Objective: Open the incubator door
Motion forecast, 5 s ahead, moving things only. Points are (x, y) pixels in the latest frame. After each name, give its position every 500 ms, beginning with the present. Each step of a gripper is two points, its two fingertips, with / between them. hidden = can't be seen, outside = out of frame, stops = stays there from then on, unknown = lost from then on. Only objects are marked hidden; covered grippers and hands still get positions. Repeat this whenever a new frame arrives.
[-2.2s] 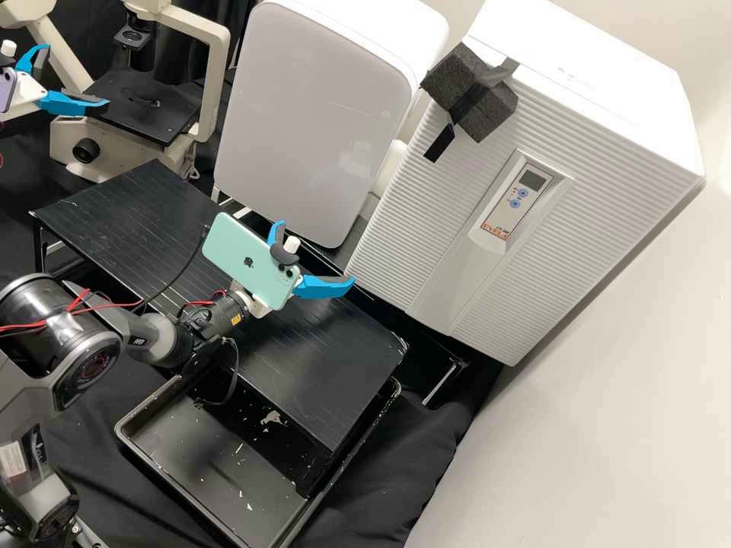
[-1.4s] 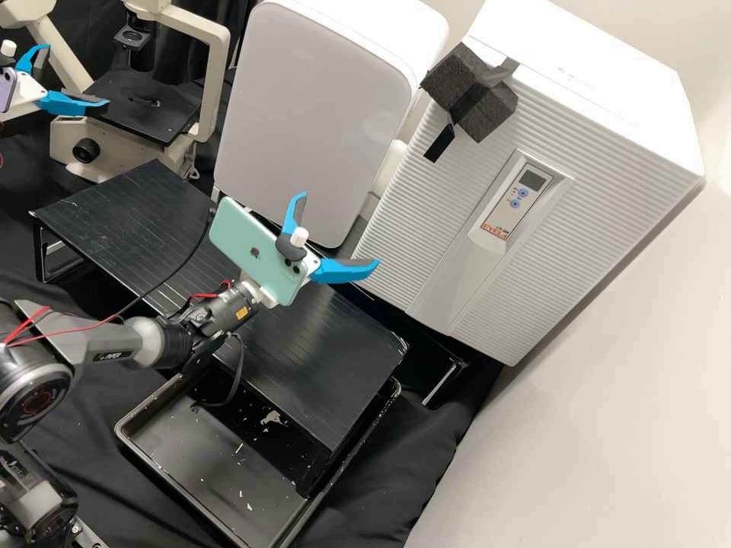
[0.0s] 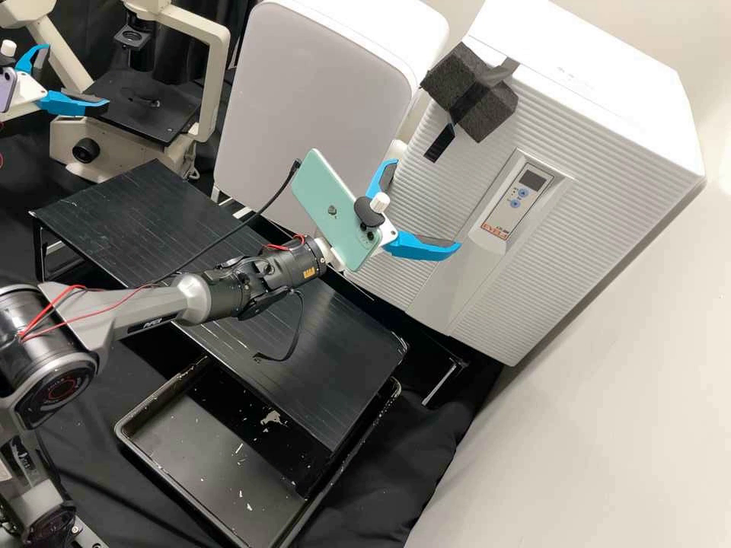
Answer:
white ribbed incubator door: (508, 217) (508, 217) (508, 217) (508, 217) (508, 217) (508, 219) (508, 221) (508, 223) (510, 232) (511, 241) (512, 243)
right blue gripper: (397, 161)/(460, 244) (398, 161)/(458, 234) (400, 160)/(453, 218) (400, 160)/(449, 211) (399, 161)/(446, 208) (396, 166)/(437, 208) (393, 173)/(427, 208) (391, 179)/(417, 208) (396, 203)/(418, 230) (401, 226)/(419, 252) (403, 231)/(429, 272)

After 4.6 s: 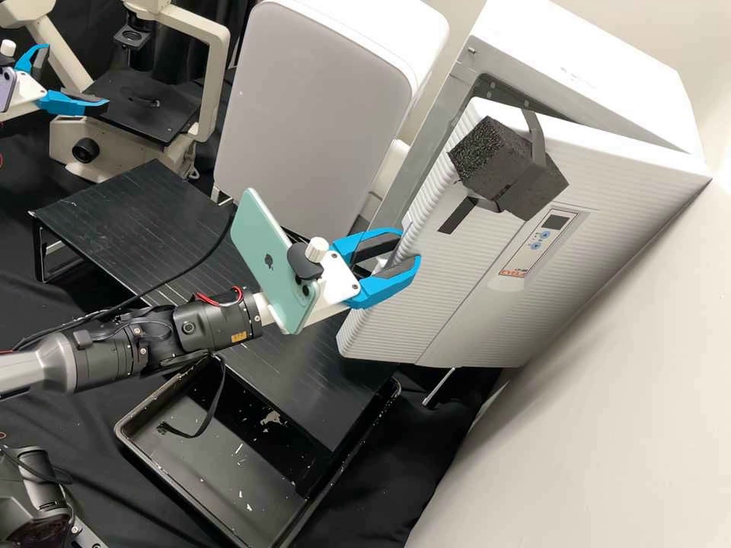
white ribbed incubator door: (512, 243) (512, 243) (512, 243) (513, 247) (515, 251) (515, 251) (515, 251) (515, 251) (515, 251) (519, 259) (523, 269)
right blue gripper: (402, 231)/(419, 257) (403, 231)/(431, 275) (403, 231)/(443, 297) (405, 237)/(448, 329) (400, 222)/(448, 335) (385, 171)/(446, 297) (381, 155)/(445, 284) (392, 192)/(447, 305) (404, 229)/(450, 326) (412, 253)/(445, 347) (419, 273)/(440, 368)

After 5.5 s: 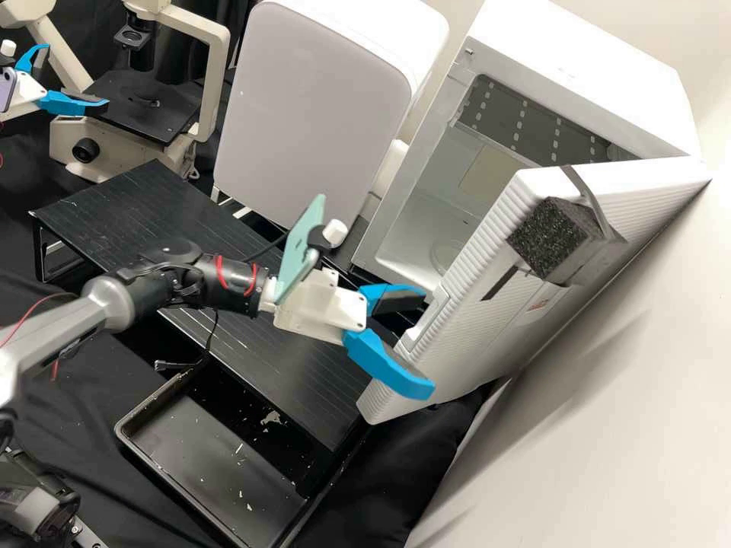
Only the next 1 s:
right blue gripper: (426, 293)/(434, 389) (356, 178)/(396, 254) (349, 158)/(408, 225)

